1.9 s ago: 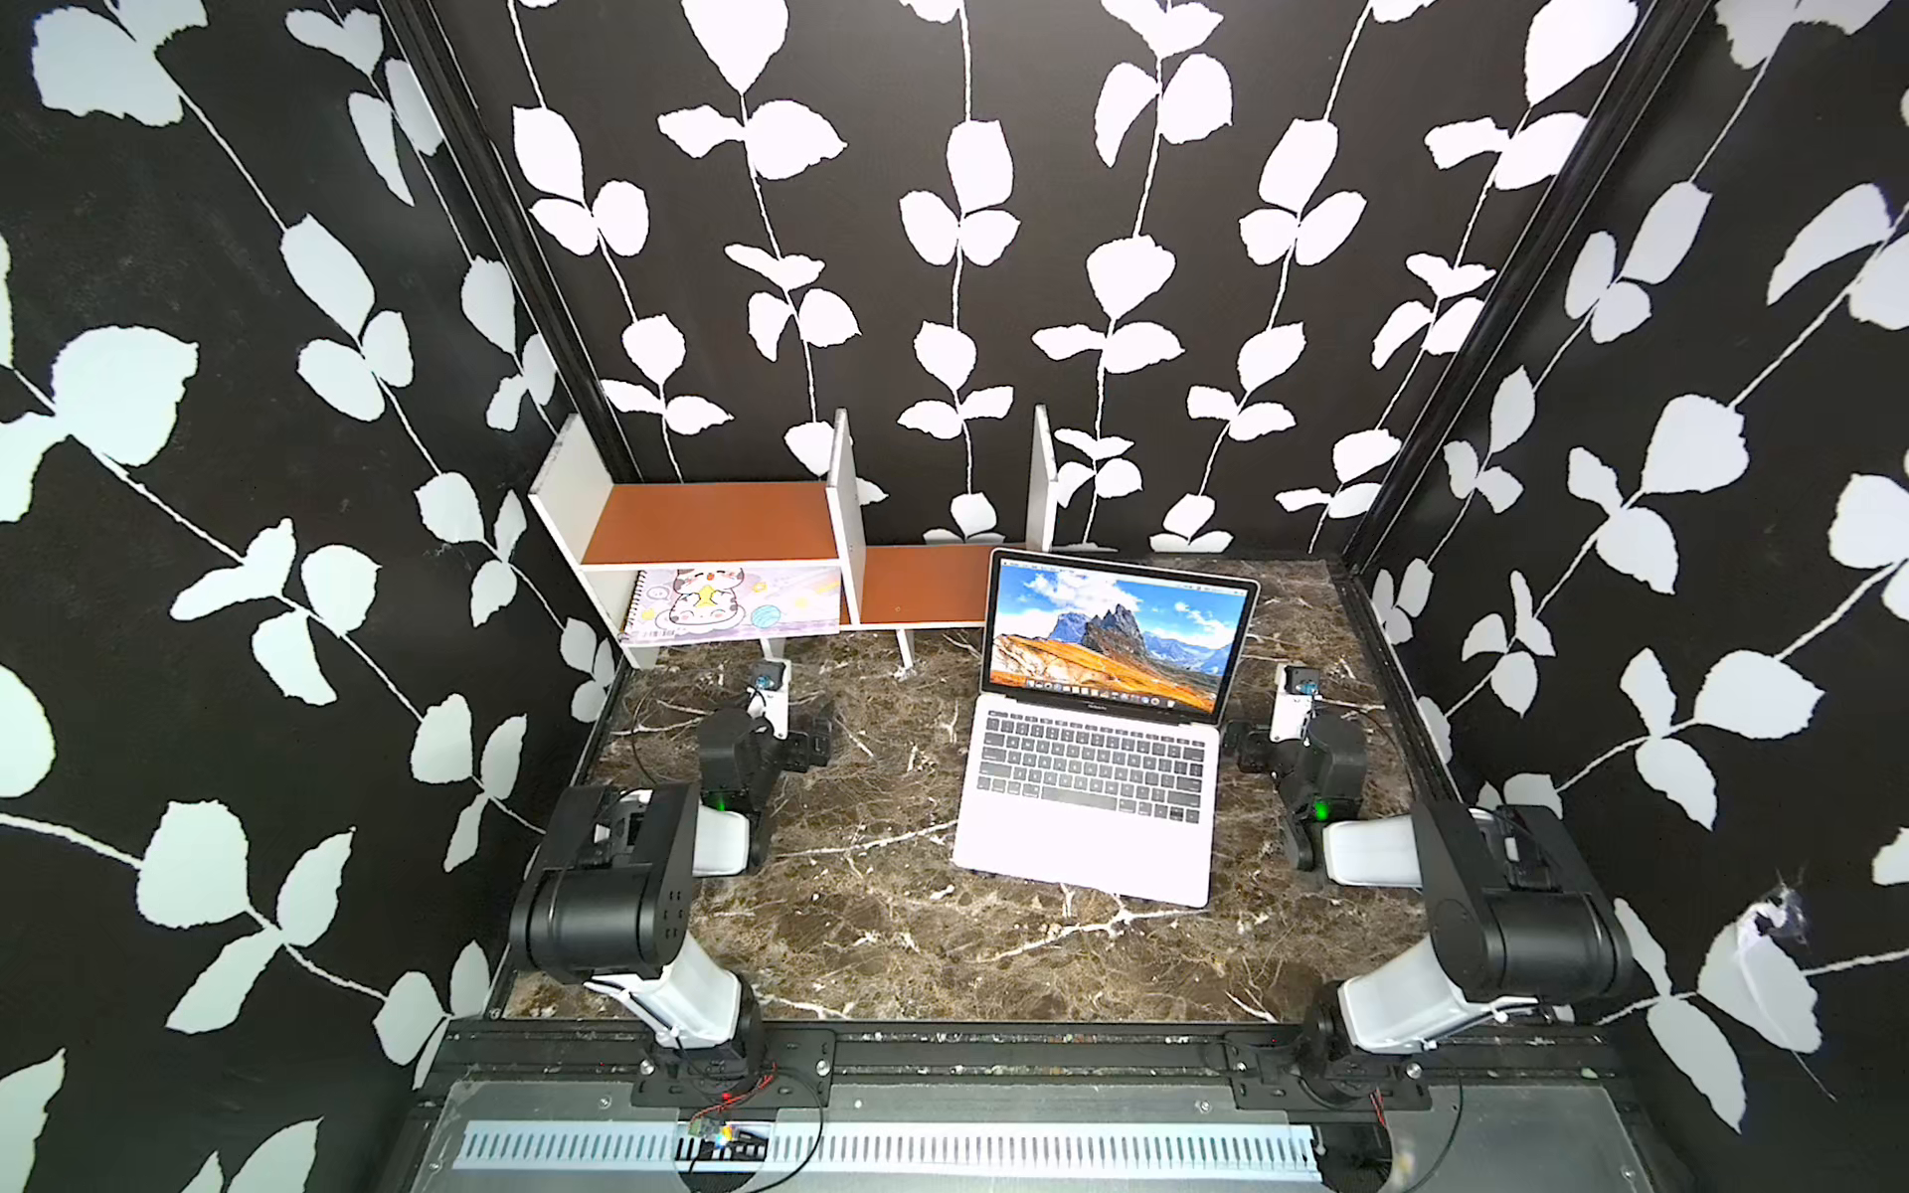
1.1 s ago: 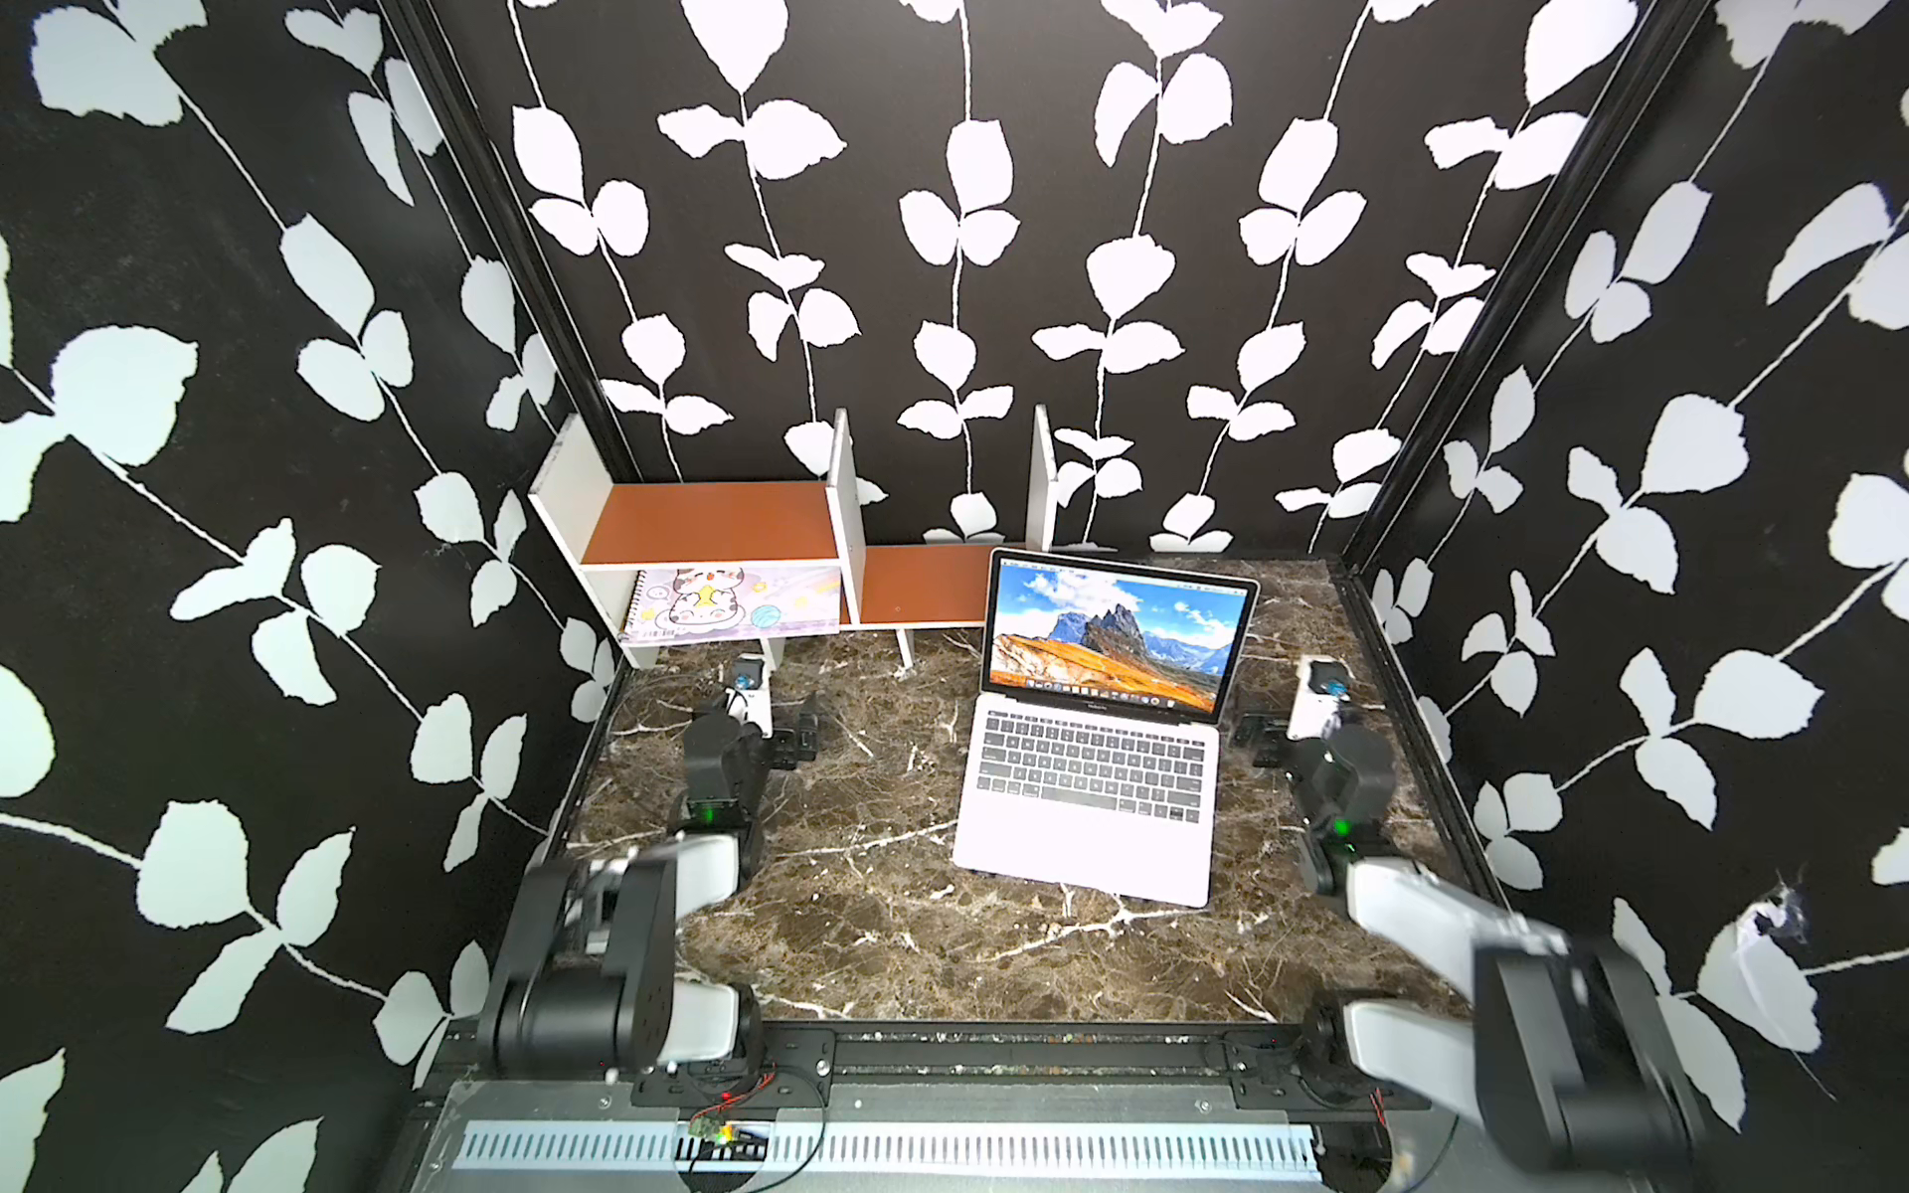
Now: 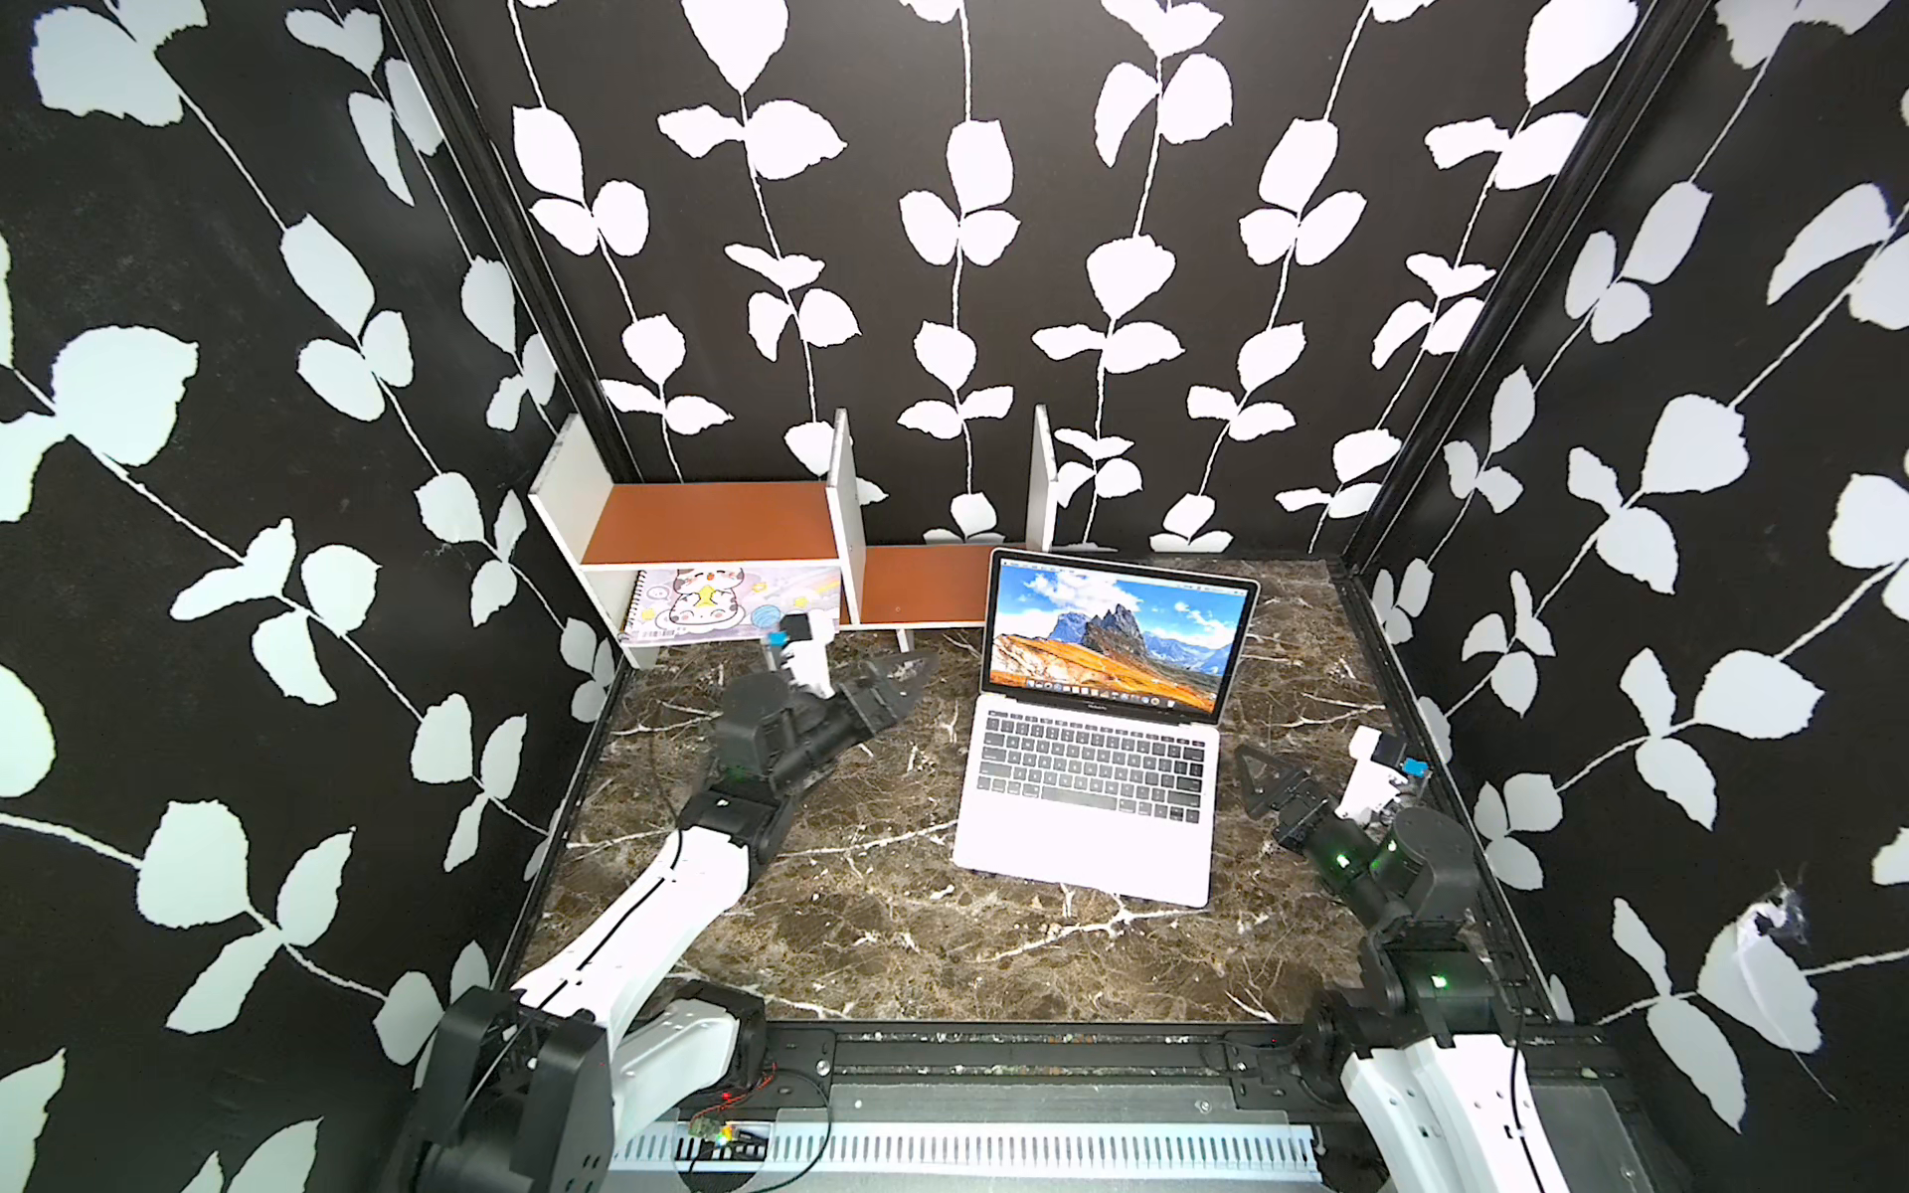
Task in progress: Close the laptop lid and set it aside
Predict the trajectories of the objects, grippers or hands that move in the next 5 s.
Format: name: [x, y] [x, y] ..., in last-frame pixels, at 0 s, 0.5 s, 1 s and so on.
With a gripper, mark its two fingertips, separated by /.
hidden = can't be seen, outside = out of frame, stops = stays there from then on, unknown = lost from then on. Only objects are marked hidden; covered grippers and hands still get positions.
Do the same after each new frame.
robot's left gripper: [890, 674]/[924, 655] [956, 660]/[984, 639] [978, 652]/[1021, 642] [957, 657]/[1004, 643] [954, 655]/[1006, 645] [961, 633]/[1003, 621] [952, 630]/[995, 618] [938, 632]/[985, 622] stops
robot's right gripper: [1240, 749]/[1279, 774] [1180, 746]/[1209, 761] [1090, 763]/[1134, 755] [1086, 752]/[1139, 743] [1126, 721]/[1173, 727] [1174, 571]/[1218, 585] [1140, 524]/[1190, 537] [1127, 510]/[1178, 521] [1122, 505]/[1165, 513] [1128, 543]/[1161, 546] [1128, 561]/[1150, 563]

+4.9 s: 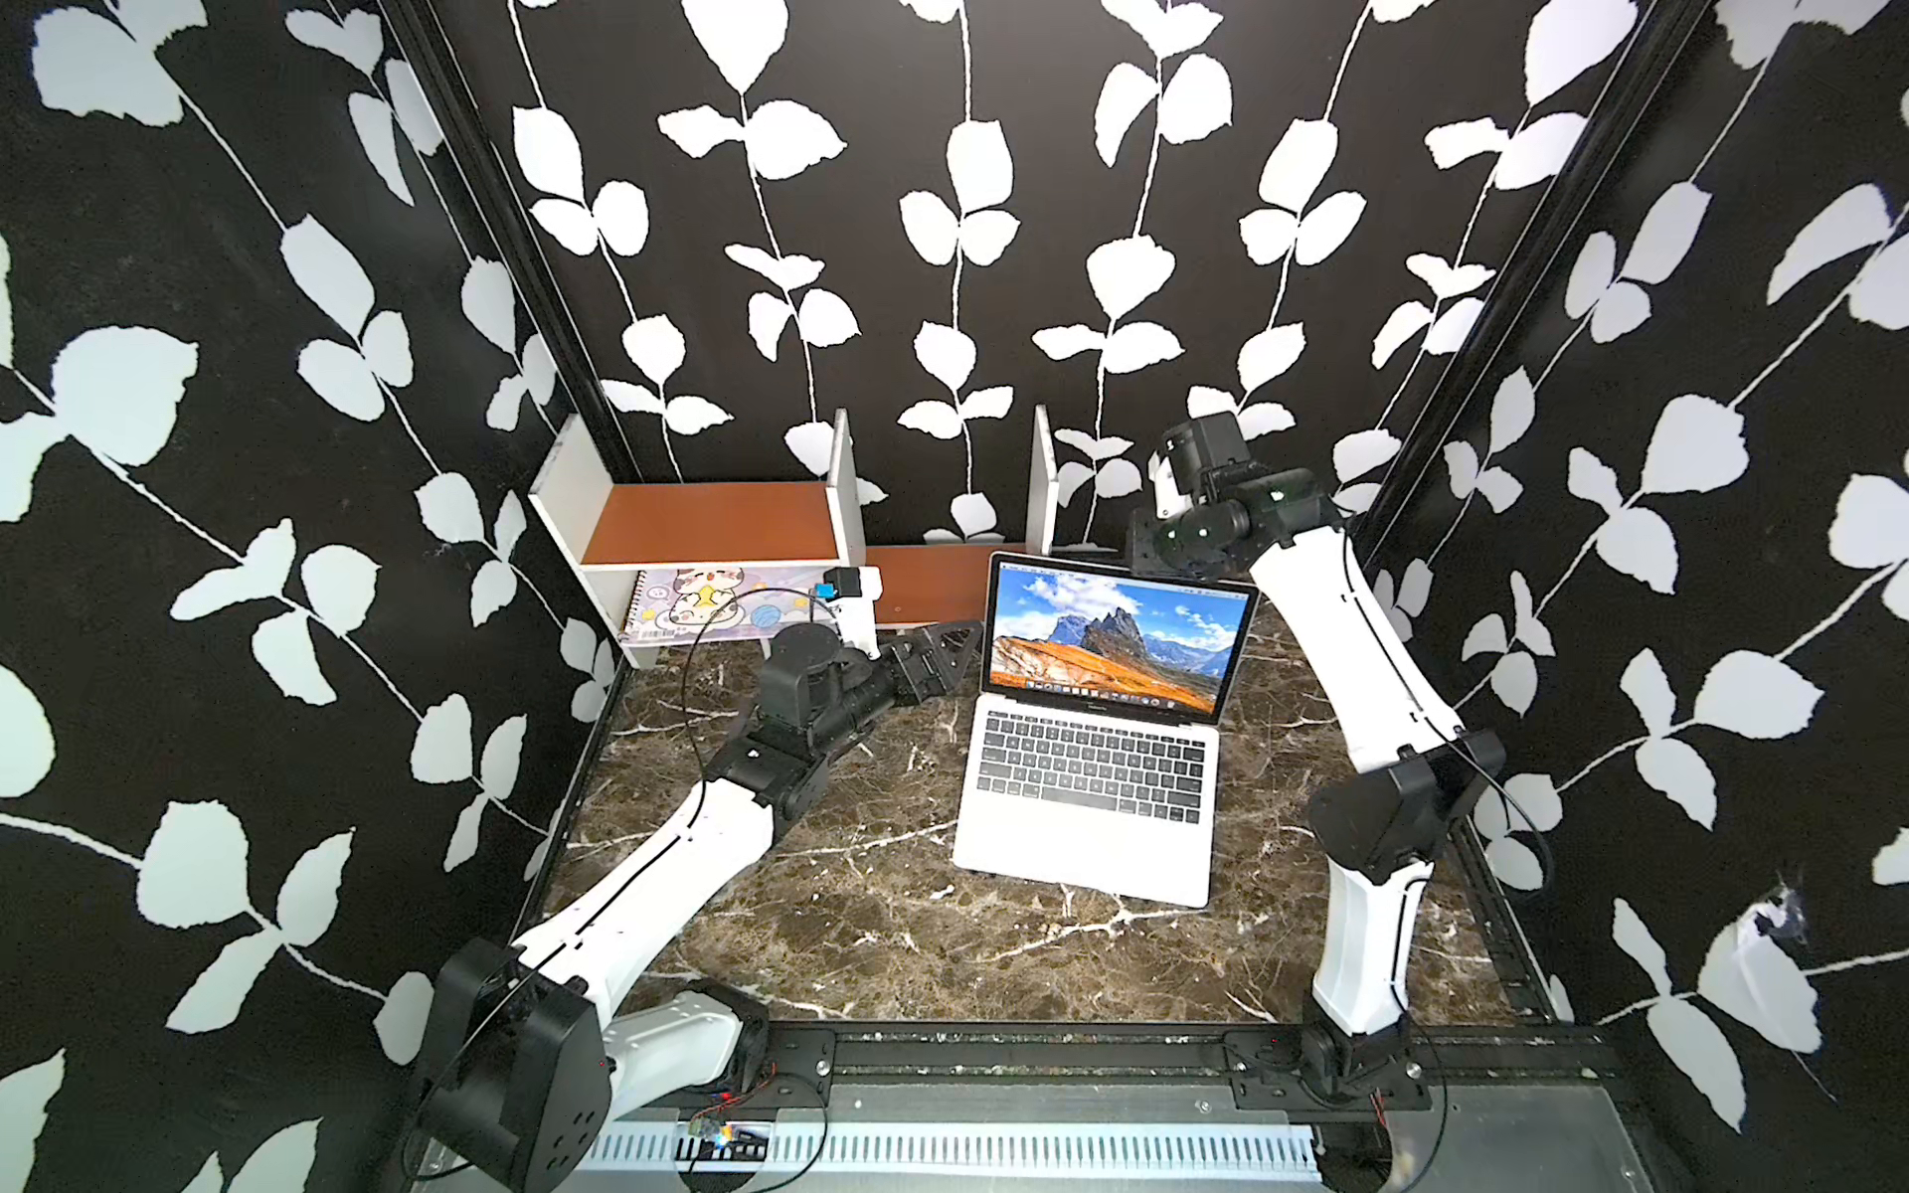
silver laptop: [1101, 731] [1101, 740] [1089, 790] stops
robot's left gripper: [925, 633]/[975, 624] [924, 604]/[975, 597] [930, 572]/[979, 566] [938, 572]/[986, 564] [973, 560]/[1019, 555] [1057, 595]/[1103, 592] [1048, 695]/[1098, 696] [1045, 705]/[1095, 705] [1047, 704]/[1094, 703] [1043, 740]/[1089, 739] [1018, 778]/[1065, 782]
robot's right gripper: [1129, 558]/[1151, 559] [1116, 582]/[1137, 583] [1107, 671]/[1127, 672] [1090, 738]/[1109, 742] [1127, 699]/[1144, 707] [1122, 706]/[1128, 712] [1122, 763]/[1127, 769] [1125, 791]/[1130, 797] [1124, 795]/[1129, 802] [1122, 798]/[1127, 804] [1131, 818]/[1136, 825]

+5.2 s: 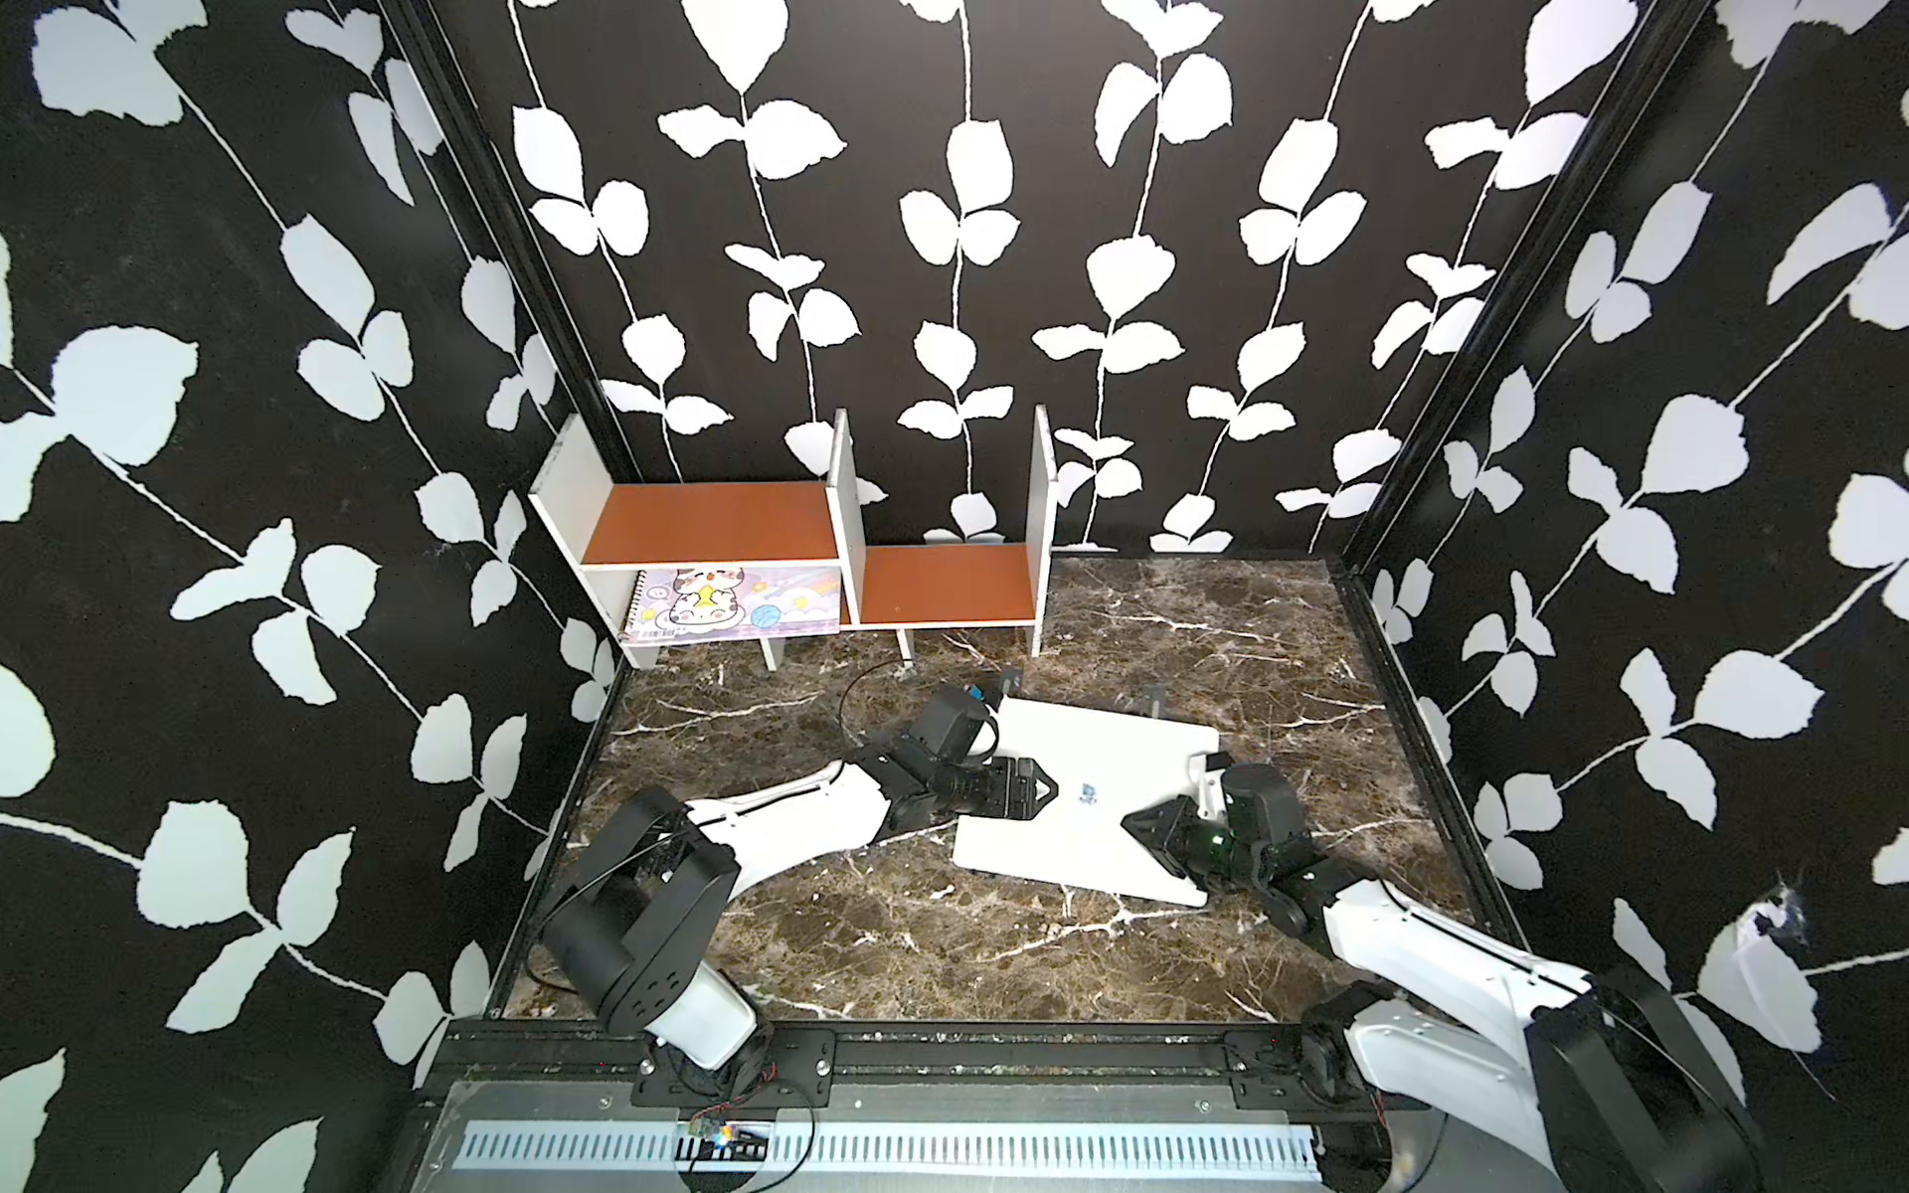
silver laptop: [1086, 799] [1086, 799] [1086, 799] [1086, 799] [1071, 798] [1049, 793] [1046, 793] [1057, 787] [1083, 752] [1113, 687] [1118, 614]
robot's left gripper: [1007, 785]/[1054, 789] [991, 755]/[1045, 770] [932, 764]/[978, 747] [942, 788]/[986, 771] [961, 788]/[996, 770] [952, 778]/[989, 759] [946, 774]/[985, 758] [898, 712]/[952, 706] [817, 618]/[869, 615] [814, 560]/[851, 560] [918, 645]/[930, 630]
robot's right gripper: [1129, 820]/[1134, 827] [1151, 791]/[1169, 803] [1208, 790]/[1236, 820] [1186, 785]/[1208, 814] [1169, 786]/[1184, 809] [1153, 773]/[1159, 797] [1114, 765]/[1116, 776] [1137, 770]/[1139, 775] [1172, 756]/[1172, 759] [1214, 697]/[1213, 700] [1217, 630]/[1214, 634]

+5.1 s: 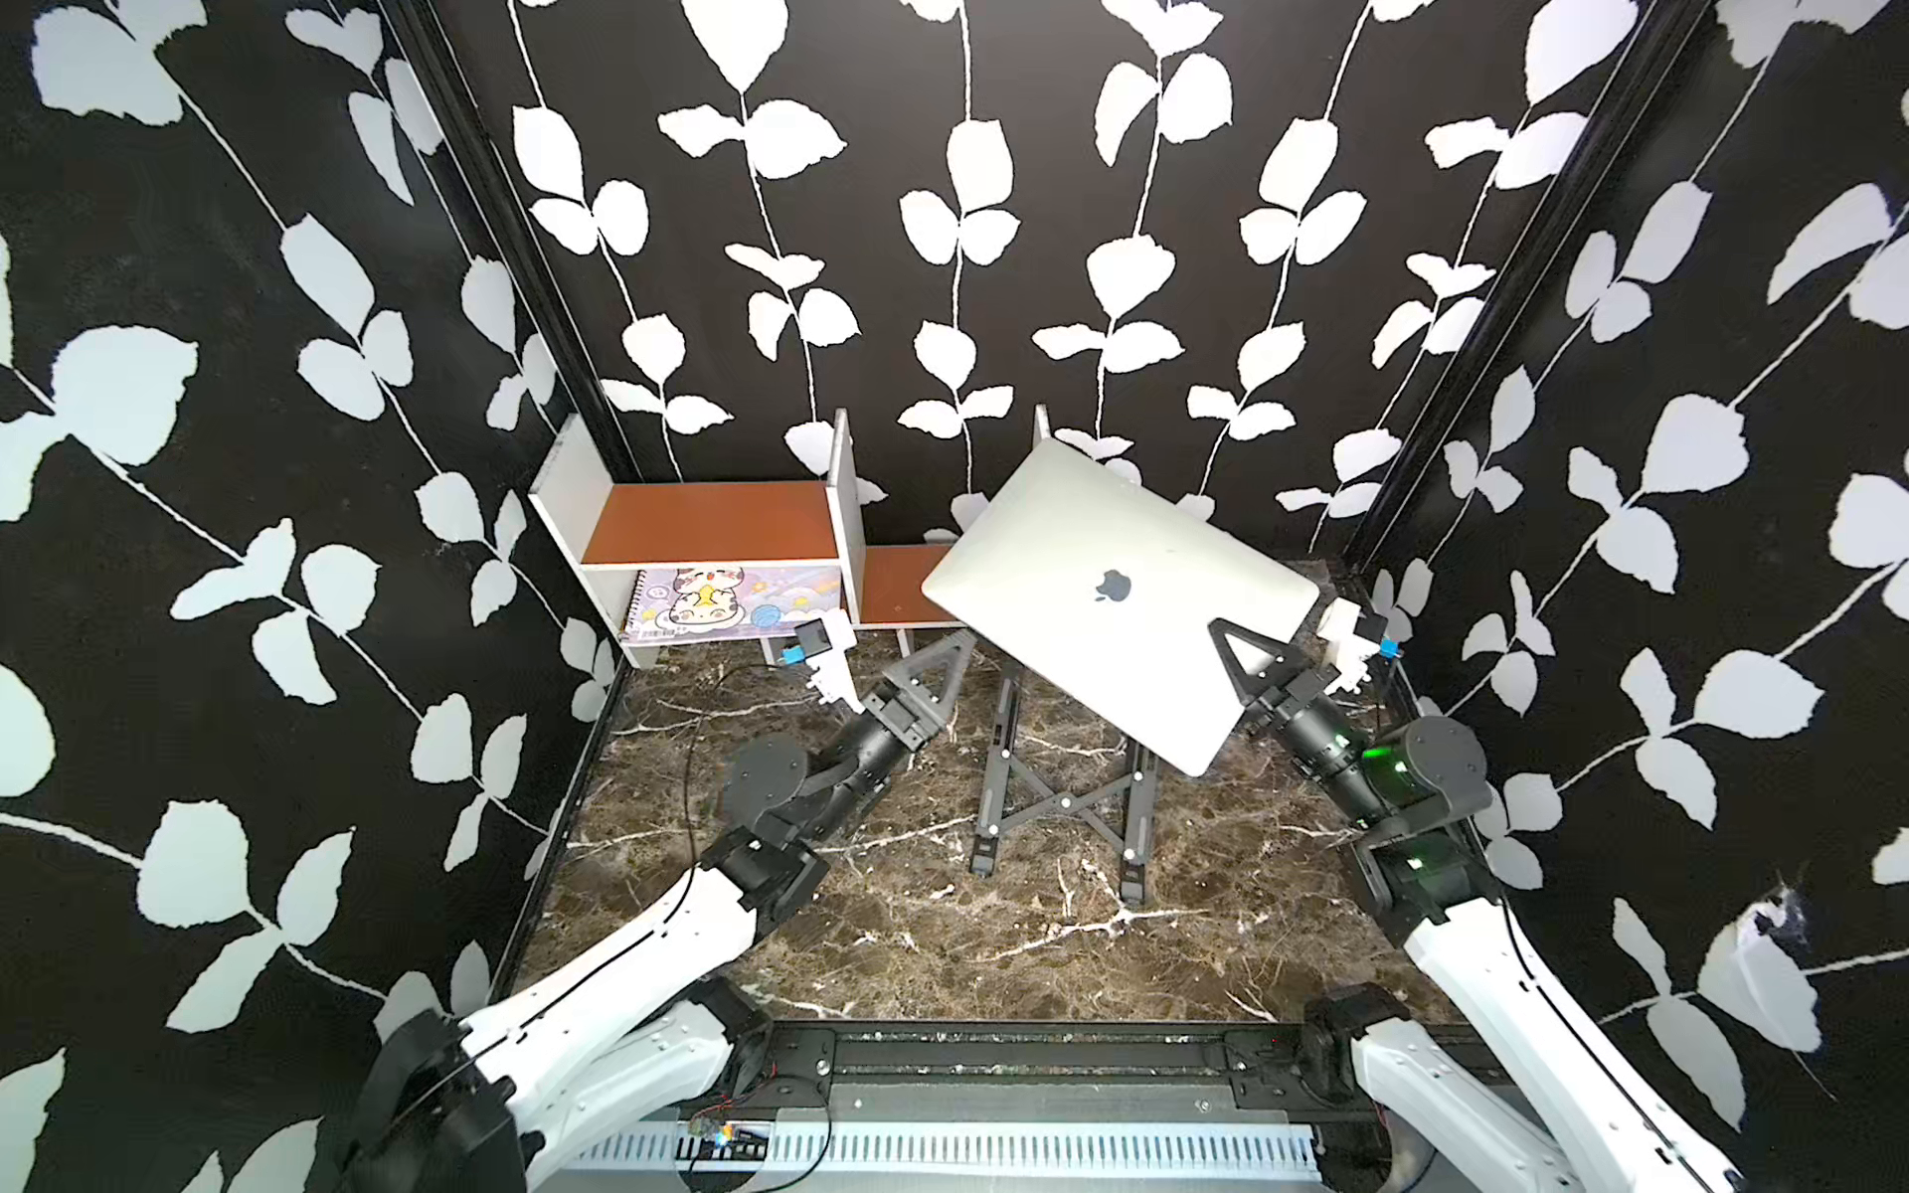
silver laptop: [1118, 599] [1121, 546] [1130, 513] [1106, 505] [998, 466] [890, 427] [814, 421] [760, 435] [705, 450] [680, 460] [673, 463]
robot's left gripper: [951, 647]/[963, 635] [1025, 609]/[1038, 603] [1054, 559]/[1063, 555] [1069, 554]/[1070, 553] [1068, 564]/[1069, 564] [891, 485]/[891, 483] [704, 468]/[704, 465] [667, 489]/[666, 485] [670, 496]/[669, 492] stops
robot's right gripper: [1213, 624]/[1211, 629] [1224, 577]/[1219, 581] [1237, 559]/[1231, 562] [1234, 558]/[1228, 560] [1267, 577]/[1243, 586] [1247, 631]/[1243, 640] [1191, 621]/[1199, 635] [1173, 619]/[1182, 630] stops

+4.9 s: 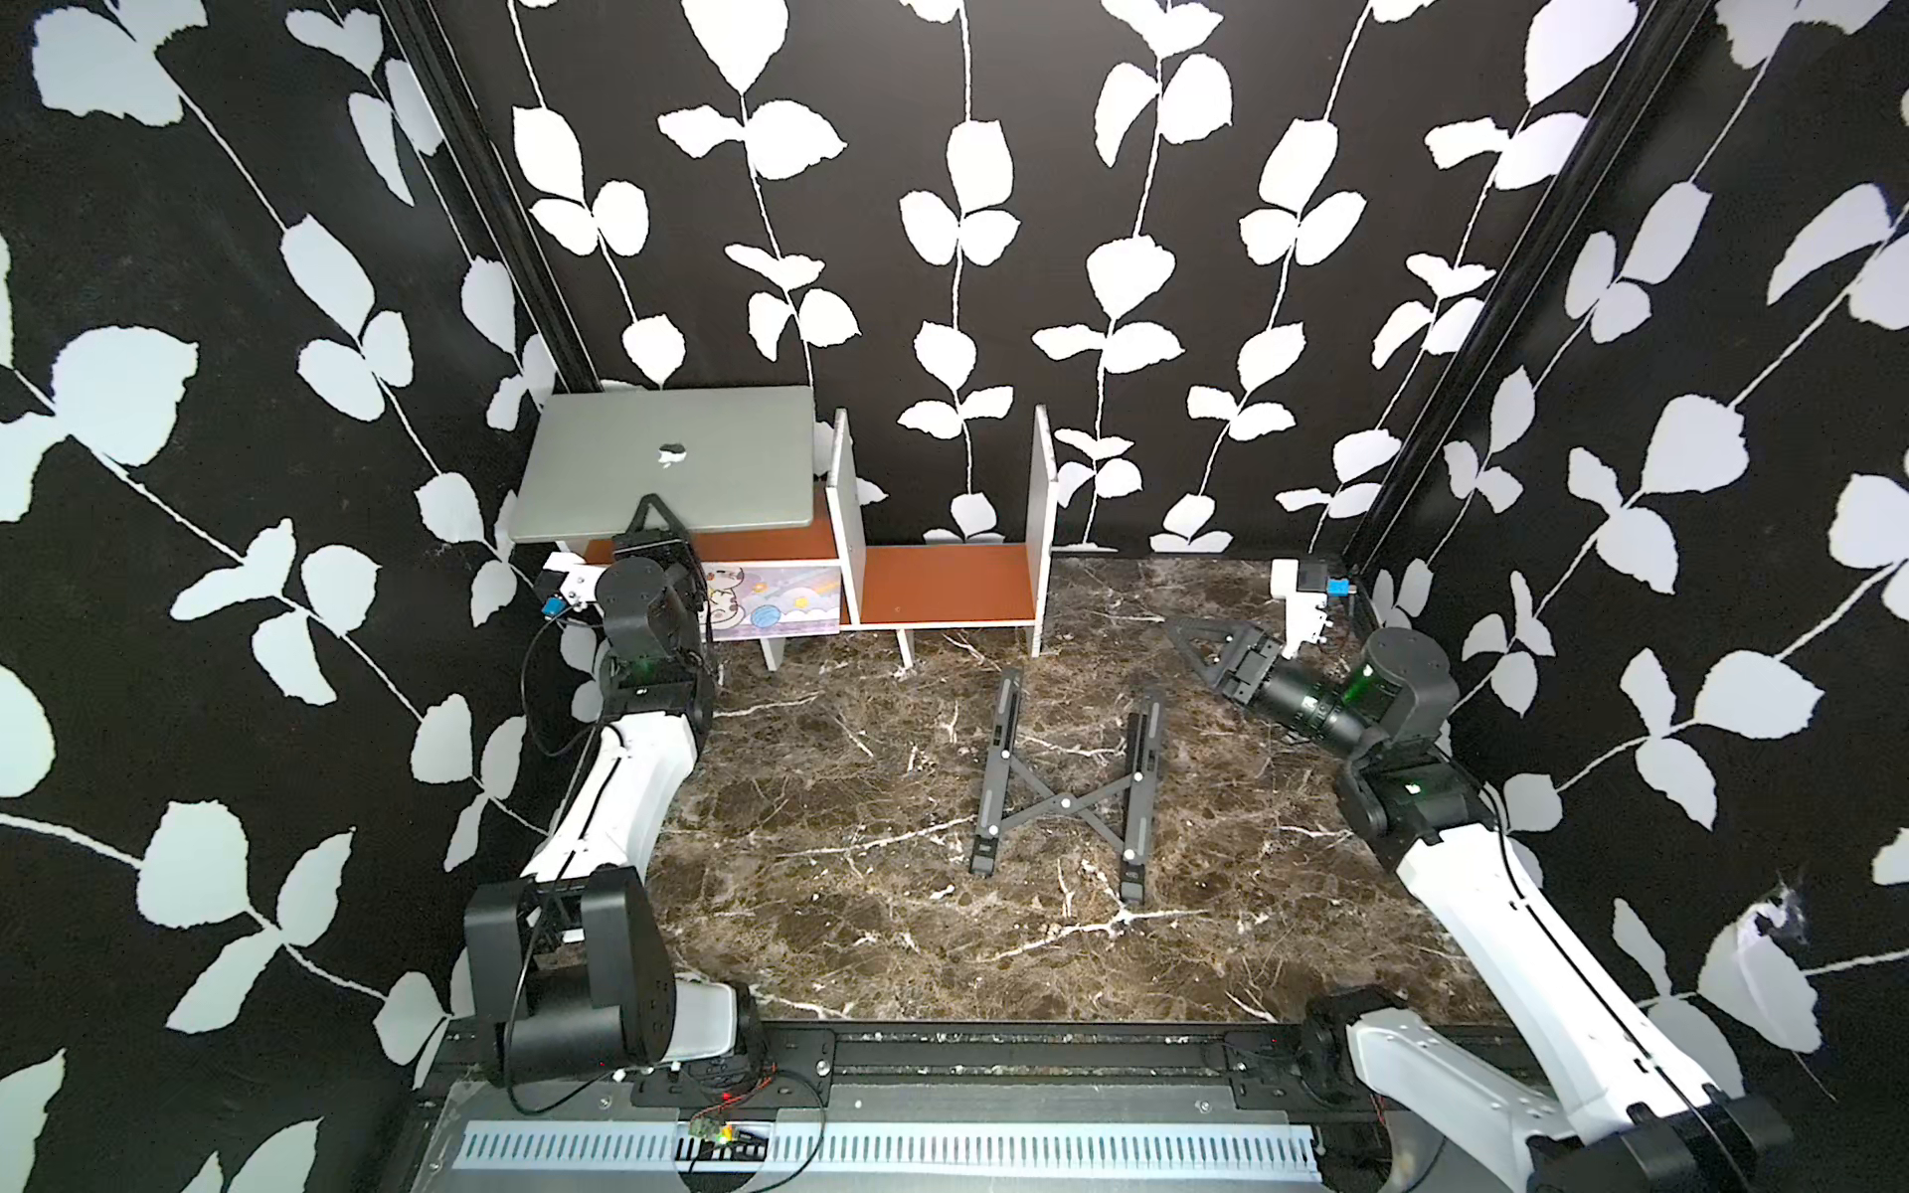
silver laptop: [668, 462] [692, 468] [698, 489] [703, 511] stops
robot's left gripper: [657, 503]/[655, 499] [680, 503]/[679, 499] [687, 523]/[686, 520] [698, 545]/[696, 539] [704, 573]/[684, 516] [704, 624]/[690, 562] [718, 656]/[717, 598] [739, 704]/[814, 688] [752, 727]/[822, 736] [734, 707]/[803, 709] [746, 697]/[815, 703]
robot's right gripper: [1166, 624]/[1177, 635] [1163, 625]/[1174, 636] [1163, 625]/[1174, 636] [1164, 623]/[1175, 634] [1167, 622]/[1178, 633] [1170, 622]/[1180, 633] [1172, 633]/[1183, 643] [1212, 663]/[1248, 671] [1272, 687]/[1344, 711] [1297, 713]/[1381, 741] [1266, 731]/[1341, 747]

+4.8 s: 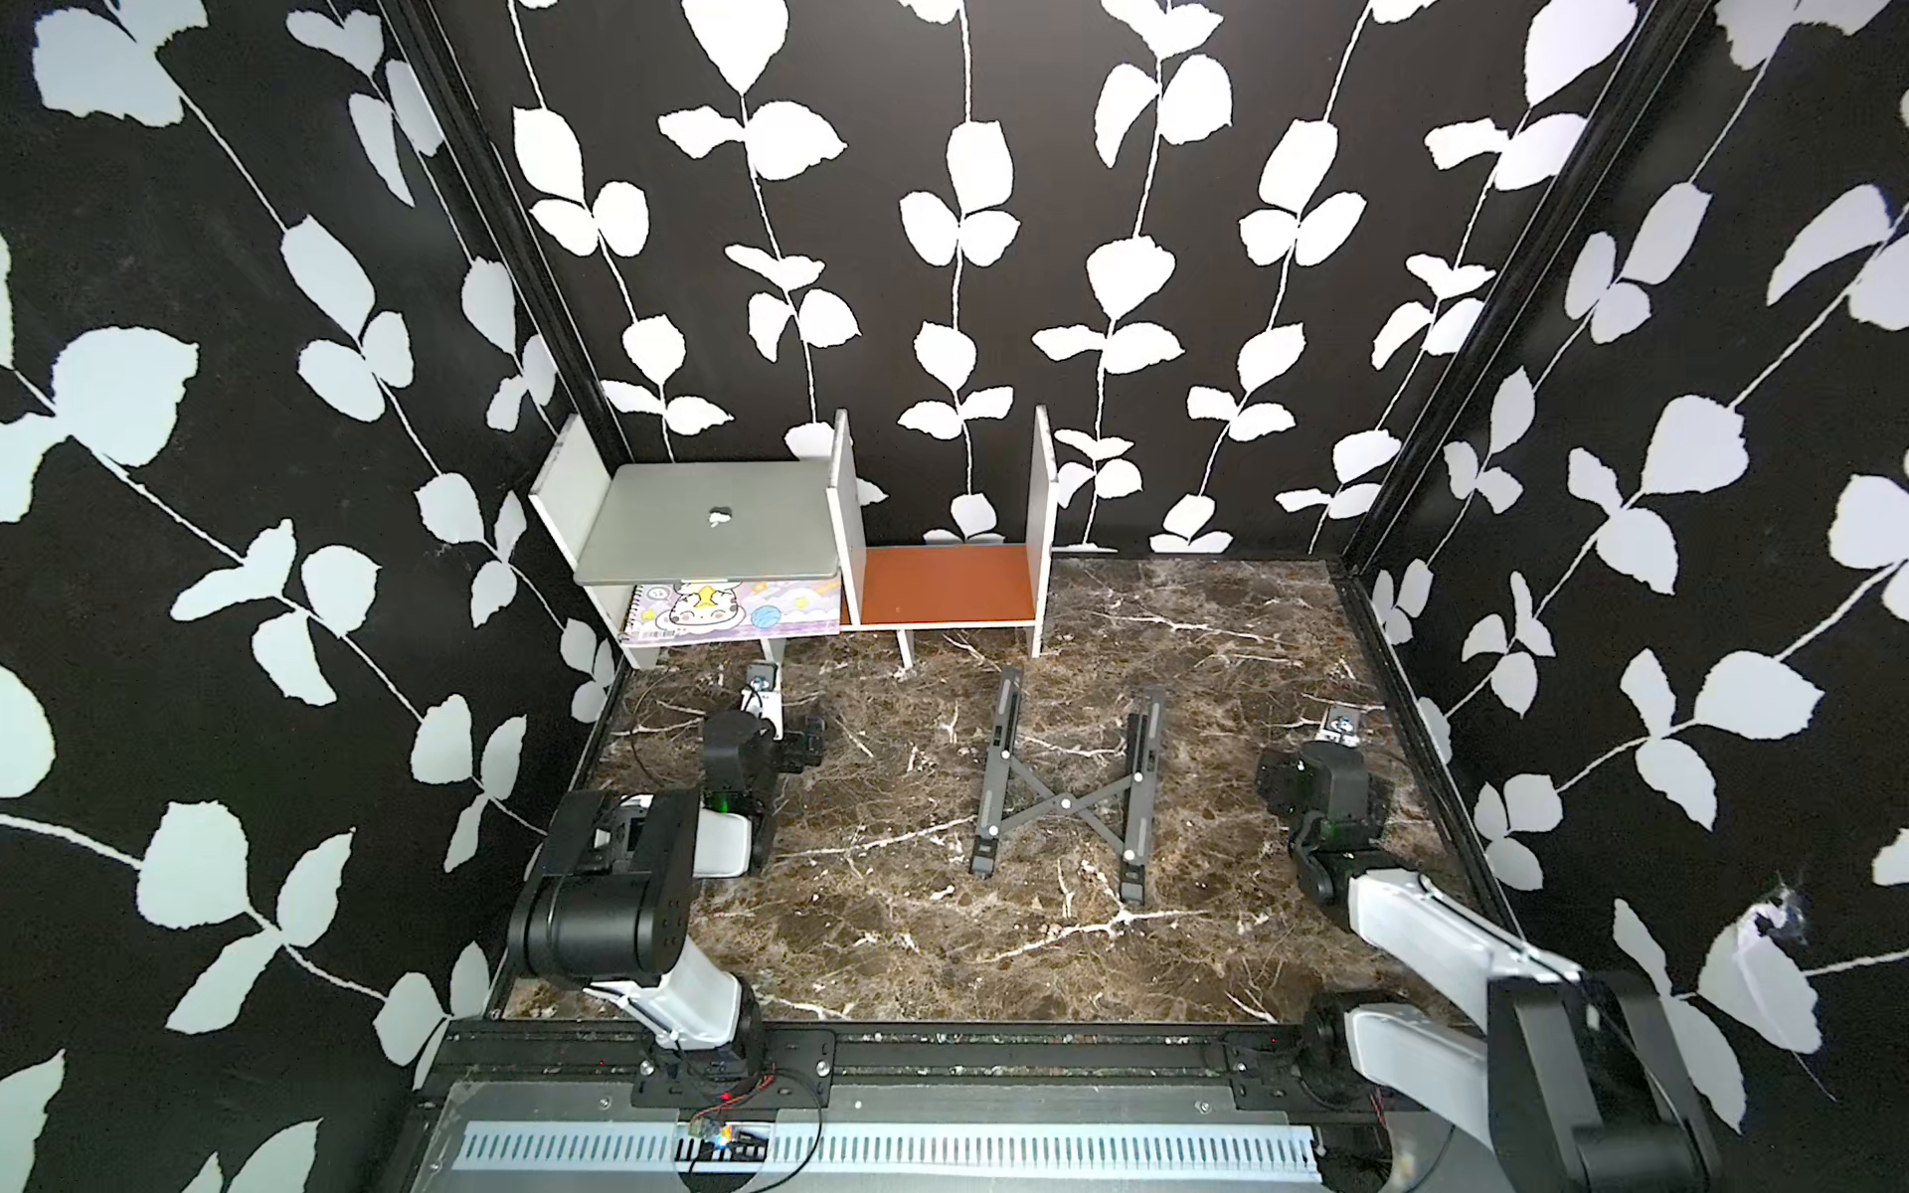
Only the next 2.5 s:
robot's right gripper: [1285, 750]/[1363, 773] [1251, 710]/[1324, 724] stops

